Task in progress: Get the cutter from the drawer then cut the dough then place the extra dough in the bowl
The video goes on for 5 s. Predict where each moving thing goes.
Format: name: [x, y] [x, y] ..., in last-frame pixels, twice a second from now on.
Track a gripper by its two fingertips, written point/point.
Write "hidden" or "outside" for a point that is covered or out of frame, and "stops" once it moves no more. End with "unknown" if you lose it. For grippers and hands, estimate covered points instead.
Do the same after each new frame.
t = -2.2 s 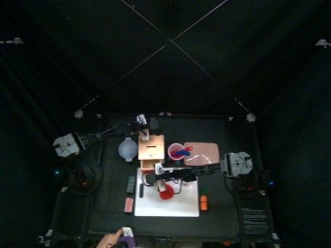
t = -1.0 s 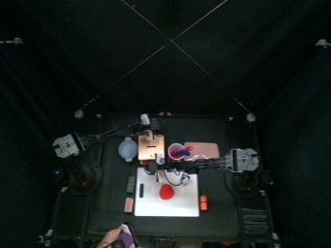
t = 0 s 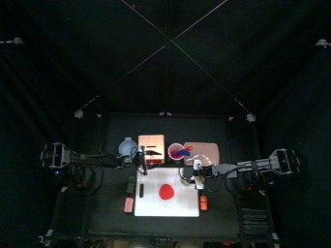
round metal cutter: [185, 180] [185, 180] hidden hidden hidden hidden hidden hidden [167, 190] stops
left gripper: [161, 165]/[161, 154] [160, 171]/[157, 162] [159, 171]/[156, 162] [158, 170]/[155, 163] [157, 170]/[155, 163] [157, 171]/[155, 164] [157, 171]/[155, 164] [160, 176]/[159, 168] [163, 187]/[163, 176] [164, 197]/[166, 185] [165, 195]/[166, 184]
right gripper: [183, 180]/[183, 170] [184, 182]/[184, 173] [178, 185]/[177, 177] [172, 188]/[171, 181] [167, 191]/[165, 184] [166, 192]/[165, 186] [167, 193]/[165, 185] [168, 194]/[166, 184] [171, 194]/[168, 184] stops

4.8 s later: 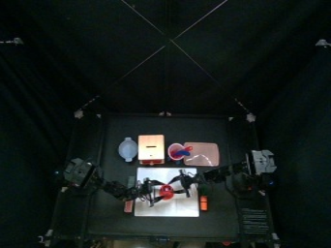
left gripper: [165, 196]/[167, 185] [166, 194]/[166, 183] [164, 195]/[164, 186] [164, 192]/[164, 188] [164, 192]/[164, 189] [165, 192]/[165, 189] [166, 194]/[166, 189] [166, 196]/[167, 189] [165, 197]/[165, 190] [161, 197]/[162, 191] [158, 197]/[159, 192]

